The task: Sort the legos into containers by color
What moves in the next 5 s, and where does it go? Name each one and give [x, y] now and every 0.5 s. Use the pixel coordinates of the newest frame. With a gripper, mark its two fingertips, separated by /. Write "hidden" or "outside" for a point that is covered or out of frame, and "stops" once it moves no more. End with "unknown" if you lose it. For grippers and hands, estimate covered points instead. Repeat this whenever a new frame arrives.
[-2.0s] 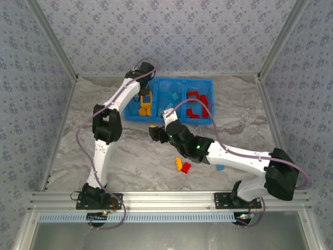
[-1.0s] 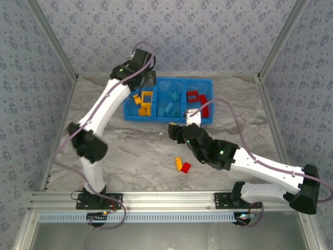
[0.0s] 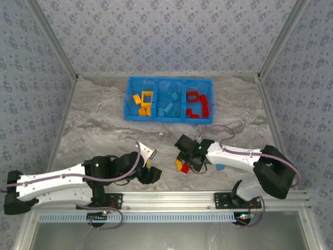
red lego brick: [186, 168] [188, 165] [193, 153] [203, 112] [198, 110] [197, 109] hidden [197, 109] stops
long yellow lego brick: [178, 165] [177, 165] [176, 166] [176, 166] [176, 166] [176, 166] [176, 166] [174, 164] [155, 142] [134, 116] hidden
robot's left gripper: [150, 164]/[160, 171] [149, 162]/[160, 169] [156, 153]/[168, 160] [161, 122]/[174, 123] [168, 126]/[181, 127] [170, 140]/[183, 140] [166, 164]/[180, 162] [174, 170]/[179, 169] [151, 141]/[155, 141] [133, 110]/[136, 110] [134, 106]/[138, 106]
robot's right gripper: [182, 158]/[194, 165] [183, 164]/[192, 169] [192, 149]/[197, 152] [200, 106]/[206, 107] [195, 107]/[200, 108] [194, 100]/[204, 101] [192, 134]/[205, 131] [195, 153]/[205, 149] [176, 156]/[186, 151] [136, 149]/[149, 139] [136, 141]/[151, 133]

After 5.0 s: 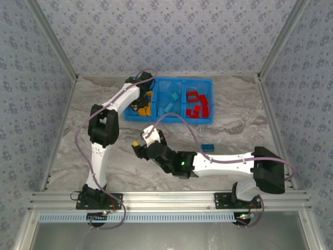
blue lego brick: [208, 147] [208, 147] [208, 147] [208, 147] [208, 147] hidden hidden hidden hidden [174, 109] [174, 109]
robot's left gripper: [134, 106]/[137, 106] [133, 104]/[140, 104] [140, 100]/[153, 102] [157, 151]/[169, 160] [149, 146]/[162, 154] [147, 146]/[160, 152] [121, 131]/[139, 131] [133, 117]/[147, 113] [143, 120]/[155, 116] [142, 122]/[154, 120] [162, 131]/[175, 134]
robot's right gripper: [136, 141]/[151, 133] [152, 136]/[168, 129] [202, 125]/[214, 130] [206, 137]/[214, 149] [204, 143]/[209, 155] [204, 147]/[206, 151] [170, 115]/[174, 117] [173, 105]/[177, 106] [169, 104]/[178, 104] [176, 86]/[187, 88] [211, 128]/[222, 132]

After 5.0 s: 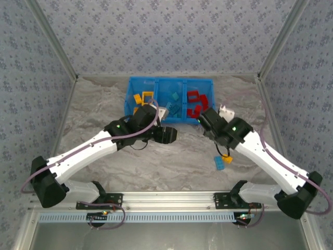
blue lego brick: [219, 163] [219, 163] [219, 163] [218, 163] [216, 163] [201, 158] [182, 137] hidden hidden hidden [163, 95]
robot's left gripper: [163, 132]/[175, 135] [195, 143]/[206, 151] [209, 157]/[224, 161] [209, 166]/[224, 166] [211, 165]/[221, 164] [196, 160]/[200, 160] [180, 145]/[184, 145] [164, 103]/[168, 102] [163, 95]/[166, 95] [162, 98]/[169, 98] [164, 84]/[174, 83]
robot's right gripper: [211, 129]/[222, 133] [228, 149]/[239, 154] [247, 133]/[260, 143] [246, 134]/[260, 141] [243, 137]/[257, 145] [239, 138]/[252, 145] [209, 138]/[220, 140] [182, 129]/[194, 127] [172, 117]/[185, 115] [178, 121]/[192, 119] [194, 122]/[208, 123]

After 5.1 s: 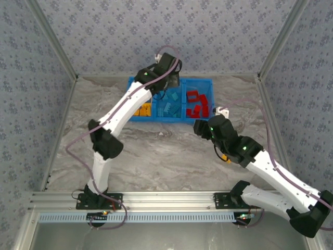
small yellow lego brick: [227, 158] [227, 158] hidden hidden hidden hidden hidden hidden [138, 104] stops
robot's left gripper: [163, 80]/[174, 79] [192, 115]/[202, 120] [215, 150]/[220, 160] [226, 153]/[228, 164] [231, 156]/[232, 162] [226, 159]/[227, 163] [204, 136]/[207, 140] [148, 103]/[152, 104] [137, 98]/[141, 98] [133, 100]/[143, 101] [111, 82]/[131, 77]
robot's right gripper: [198, 122]/[212, 124] [226, 136]/[238, 144] [242, 154]/[252, 165] [246, 156]/[255, 168] [247, 157]/[256, 168] [244, 157]/[254, 167] [208, 144]/[219, 149] [160, 136]/[171, 131] [144, 126]/[155, 120] [150, 129]/[162, 124] [189, 110]/[210, 111]

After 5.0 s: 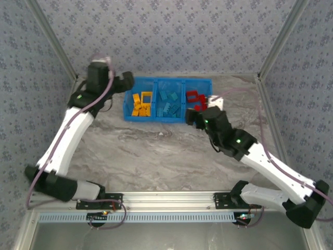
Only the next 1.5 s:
robot's left gripper: [110, 82]/[129, 77] [87, 134]/[107, 131] [89, 128]/[107, 126] [87, 128]/[105, 124]
robot's right gripper: [190, 110]/[211, 111] [231, 128]/[251, 133] [226, 125]/[244, 128] [223, 120]/[241, 122]

